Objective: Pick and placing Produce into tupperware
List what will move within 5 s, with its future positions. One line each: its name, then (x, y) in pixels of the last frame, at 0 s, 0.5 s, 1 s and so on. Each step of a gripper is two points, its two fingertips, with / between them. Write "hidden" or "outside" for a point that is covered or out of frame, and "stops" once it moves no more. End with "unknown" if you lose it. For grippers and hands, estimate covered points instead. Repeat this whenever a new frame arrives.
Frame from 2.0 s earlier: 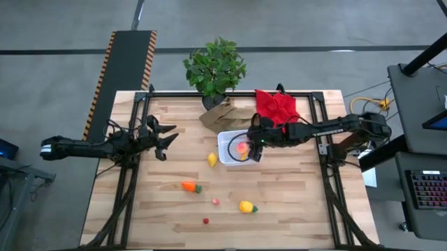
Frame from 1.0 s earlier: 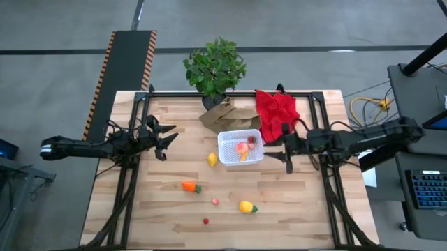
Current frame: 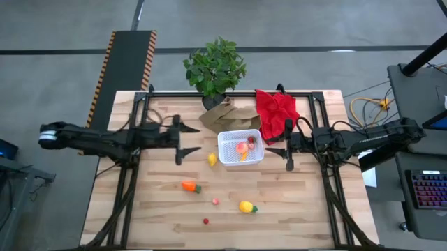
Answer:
robot's left gripper: (199, 129)/(201, 144) (213, 142)/(212, 156) (215, 152)/(214, 165) (217, 154)/(215, 167) (215, 155)/(213, 168) (213, 156)/(210, 168) (213, 156)/(210, 169) (213, 156)/(210, 168) (215, 155)/(212, 167) (214, 157)/(213, 165) (210, 151)/(209, 159)

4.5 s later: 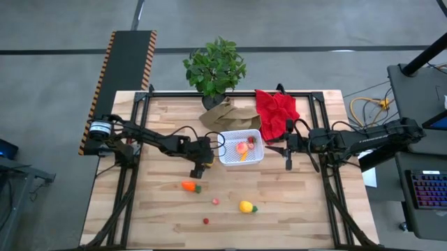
yellow lemon: (208, 162) (213, 153) (218, 144) (229, 141) (231, 141) (230, 143) (229, 146) stops
robot's left gripper: (214, 157)/(213, 165) (210, 151)/(209, 159) (220, 136)/(220, 145) (232, 136)/(230, 145) (234, 135)/(232, 144) (234, 133)/(232, 144) (231, 136)/(229, 149) (212, 150)/(210, 163) (211, 144)/(211, 158) (208, 154)/(205, 172) (198, 171)/(195, 189)

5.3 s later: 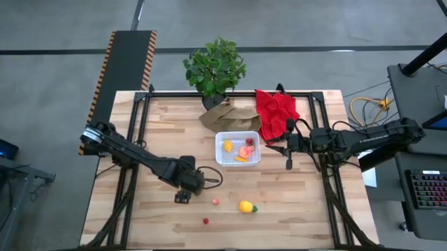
robot's left gripper: (195, 176)/(192, 193) (194, 180)/(191, 196) (195, 184)/(193, 197) (194, 186)/(192, 194) (198, 185)/(196, 193) (208, 176)/(206, 184) (218, 164)/(217, 173) (228, 146)/(226, 154) (235, 138)/(233, 146) (238, 135)/(237, 143) (239, 135)/(238, 143)

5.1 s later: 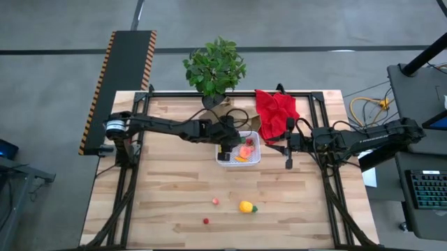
robot's left gripper: (239, 135)/(238, 143) (237, 135)/(236, 143) (236, 135)/(235, 143) (235, 133)/(235, 143) (238, 135)/(238, 145) (241, 147)/(239, 158) (235, 169)/(232, 181) (229, 172)/(223, 189) (223, 183)/(218, 200) (218, 187)/(213, 203) (220, 190)/(220, 206)

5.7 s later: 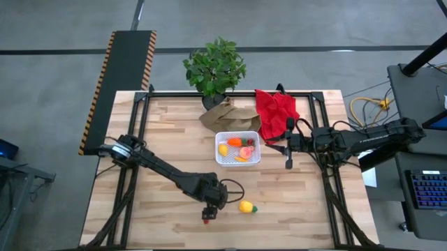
robot's left gripper: (218, 194)/(218, 210) (218, 196)/(217, 207) (217, 201)/(216, 206) (219, 198)/(219, 198) (219, 195)/(219, 197) (219, 196)/(219, 208) (219, 198)/(218, 209) (218, 199)/(218, 208) (215, 200)/(215, 201) (221, 166)/(221, 167) (228, 151)/(228, 152)

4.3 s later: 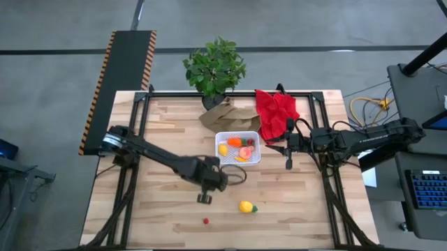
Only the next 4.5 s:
yellow lemon: (223, 150) hidden hidden hidden hidden (221, 158) stops
robot's left gripper: (218, 183)/(218, 183) (225, 153)/(225, 153) (229, 150)/(229, 154) (229, 163)/(226, 174) (224, 184)/(220, 196) (213, 207)/(208, 219) (213, 219)/(208, 231) (211, 220)/(207, 231) (211, 221)/(208, 227) (210, 221)/(208, 225)

